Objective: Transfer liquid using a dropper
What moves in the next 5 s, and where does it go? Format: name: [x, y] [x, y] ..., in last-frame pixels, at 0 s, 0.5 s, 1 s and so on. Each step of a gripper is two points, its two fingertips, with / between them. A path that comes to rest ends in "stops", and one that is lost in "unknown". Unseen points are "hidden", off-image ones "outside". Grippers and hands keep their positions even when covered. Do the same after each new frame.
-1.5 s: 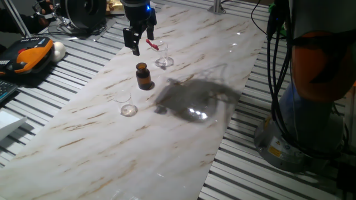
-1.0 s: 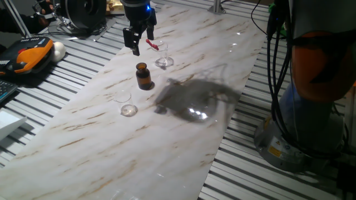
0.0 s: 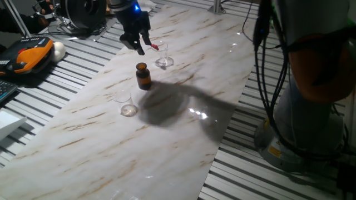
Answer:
gripper: [143, 52]/[148, 45] [146, 48]/[146, 48] [146, 48]/[146, 48] [146, 48]/[146, 48] [146, 48]/[146, 48] [146, 48]/[146, 48] [146, 48]/[146, 48] [146, 47]/[146, 47] [142, 41]/[143, 39] [138, 39]/[142, 33] [141, 40]/[144, 34]

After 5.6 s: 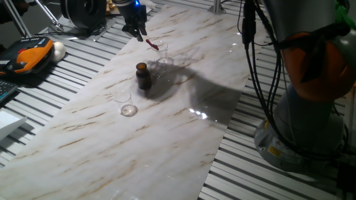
gripper: [141, 40]/[144, 34] [140, 40]/[144, 34] [141, 40]/[145, 34] [143, 41]/[148, 33] [143, 41]/[148, 34] [144, 43]/[149, 35] [146, 43]/[149, 39] stops

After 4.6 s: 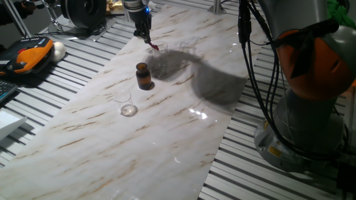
glass dropper with red bulb: [156, 51] [156, 50] [155, 49] [153, 44] [152, 40] [150, 34] [151, 29] [153, 27] [152, 29] [151, 32] [150, 32]
gripper: [147, 42]/[148, 41] [147, 41]/[147, 40] [146, 38]/[146, 37] [145, 33]/[145, 33] [143, 28]/[143, 28] [141, 20]/[141, 20] [141, 16]/[142, 16] [144, 13]/[144, 13] [143, 15]/[143, 15] [142, 18]/[143, 18] [142, 18]/[143, 18]

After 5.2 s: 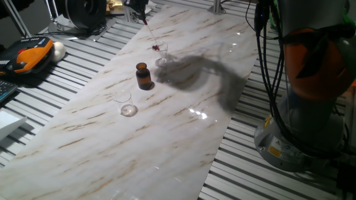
glass dropper with red bulb: [150, 32] [150, 33] [145, 31] [140, 33] [135, 38] [132, 42] [132, 47] [133, 51] [134, 54] [136, 58] [138, 60]
gripper: [142, 18]/[143, 18] [142, 18]/[142, 18] [142, 18]/[142, 18] [131, 15]/[132, 15] [125, 18]/[126, 18] [123, 27]/[124, 27] [124, 34]/[124, 33] [124, 37]/[125, 36] [126, 40]/[126, 40] [128, 43]/[129, 43] [131, 46]/[131, 45]

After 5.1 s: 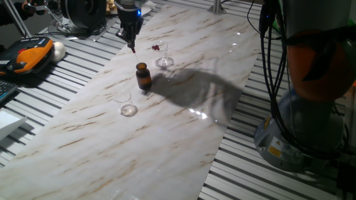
glass dropper with red bulb: [138, 60] [140, 63] [141, 66] [142, 68] [142, 69] stops
gripper: [131, 47]/[132, 47] [133, 50]/[133, 50] [135, 54]/[135, 54] [136, 56]/[136, 56] [137, 58]/[137, 58] [137, 59]/[137, 58] [137, 59]/[138, 58] [136, 60]/[139, 57] stops

